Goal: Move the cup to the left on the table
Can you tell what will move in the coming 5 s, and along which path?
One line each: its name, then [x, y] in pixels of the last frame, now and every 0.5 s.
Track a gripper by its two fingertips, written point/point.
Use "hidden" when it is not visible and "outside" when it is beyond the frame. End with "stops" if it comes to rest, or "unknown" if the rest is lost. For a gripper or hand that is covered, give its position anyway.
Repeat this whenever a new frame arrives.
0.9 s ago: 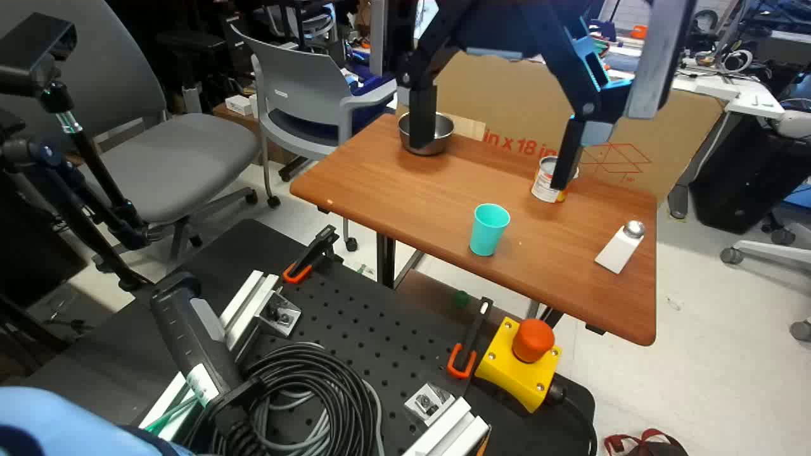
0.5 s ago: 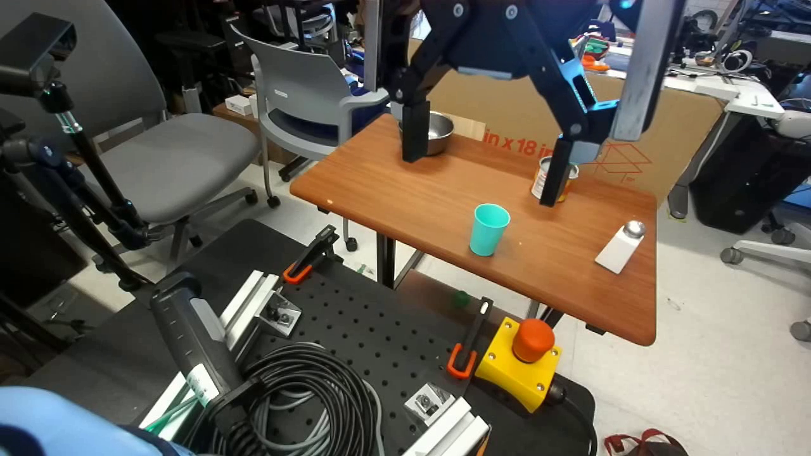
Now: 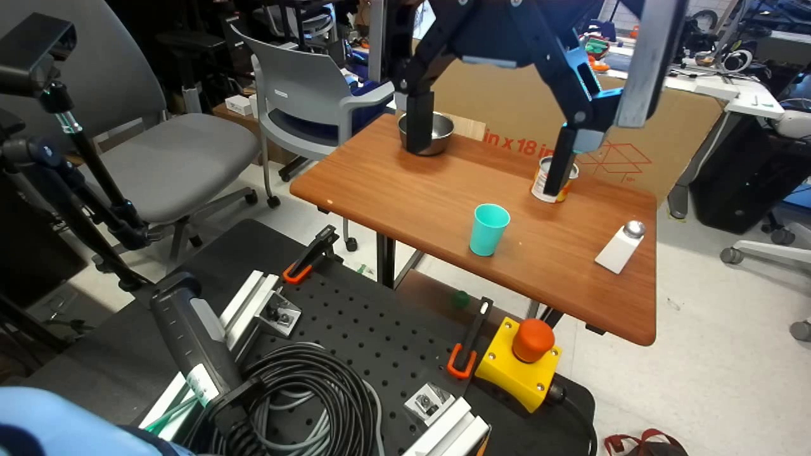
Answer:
teal plastic cup: [489, 229] [489, 229] [489, 229] [489, 229] [489, 229] [489, 229] [489, 226] [483, 216] [457, 197] [427, 175] [397, 154]
gripper: [554, 188]/[428, 152] [540, 179]/[444, 143] [536, 189]/[465, 156] [520, 193]/[460, 165] [510, 198]/[457, 176] [493, 207]/[446, 188] [481, 220]/[448, 207] [474, 211]/[468, 208] [461, 174]/[459, 173] [404, 138]/[403, 138] [383, 143]/[381, 143]

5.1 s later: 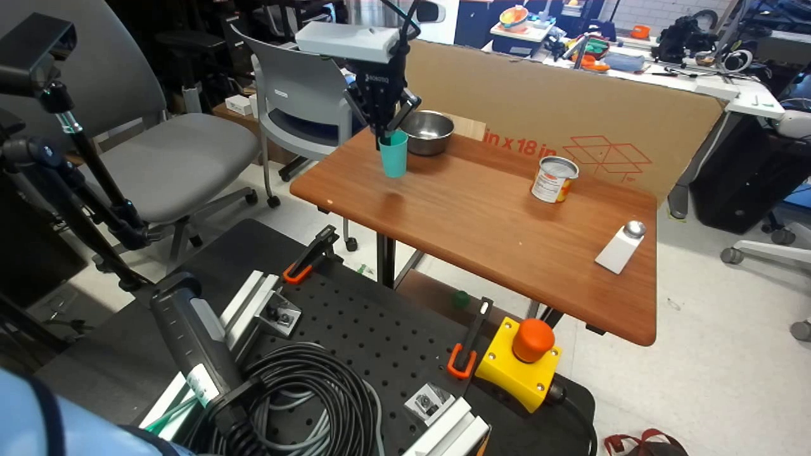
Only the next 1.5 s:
gripper: [384, 149]/[383, 148] [388, 160]/[386, 160] [402, 161]/[380, 157] [416, 128]/[367, 116]

